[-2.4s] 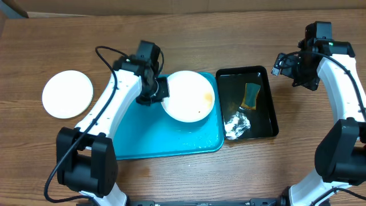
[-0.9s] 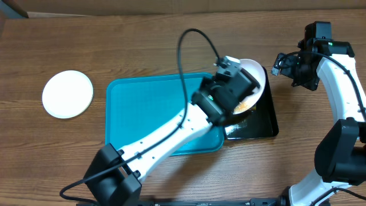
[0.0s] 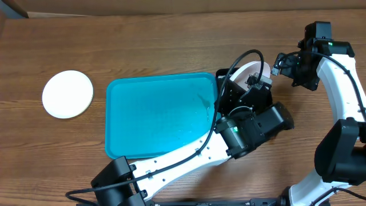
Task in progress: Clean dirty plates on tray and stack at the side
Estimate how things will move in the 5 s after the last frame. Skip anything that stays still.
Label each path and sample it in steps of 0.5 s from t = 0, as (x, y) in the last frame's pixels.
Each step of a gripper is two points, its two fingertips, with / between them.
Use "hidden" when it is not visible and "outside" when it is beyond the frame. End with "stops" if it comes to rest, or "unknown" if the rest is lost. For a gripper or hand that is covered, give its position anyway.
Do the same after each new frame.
white plate: (248, 81) (196, 80) (109, 80) (57, 97) (62, 99) (67, 94) stops
robot's left gripper: (227, 81)/(227, 81) (181, 73)/(182, 73) (77, 92)/(77, 92) (39, 119)/(39, 119) (51, 115)/(59, 90) (101, 92)/(116, 76) (131, 86)/(154, 78) stops
robot's right gripper: (273, 72)/(299, 83) (273, 72)/(299, 83) (273, 72)/(299, 83) (273, 72)/(299, 83) (273, 72)/(299, 83) (273, 72)/(299, 83) (273, 72)/(299, 83) (279, 64)/(306, 75) (319, 64)/(358, 74) (328, 100)/outside (293, 107)/(326, 106)

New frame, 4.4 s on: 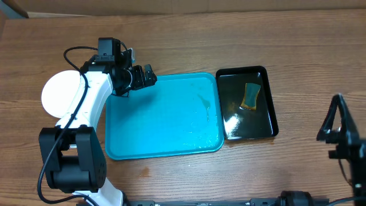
robot's left gripper: (133, 86)/(155, 78) (133, 86)/(155, 78) (133, 86)/(155, 79) (133, 86)/(155, 79) (133, 86)/(155, 78) (131, 83)/(154, 76) (73, 71)/(110, 62) (77, 129)/(112, 123) (74, 115)/(108, 115) (89, 112)/(119, 112) (103, 121)/(130, 117)
robot's right gripper: (335, 95)/outside (297, 106)/(332, 104) (282, 109)/(312, 109) (275, 114)/(303, 116) stops

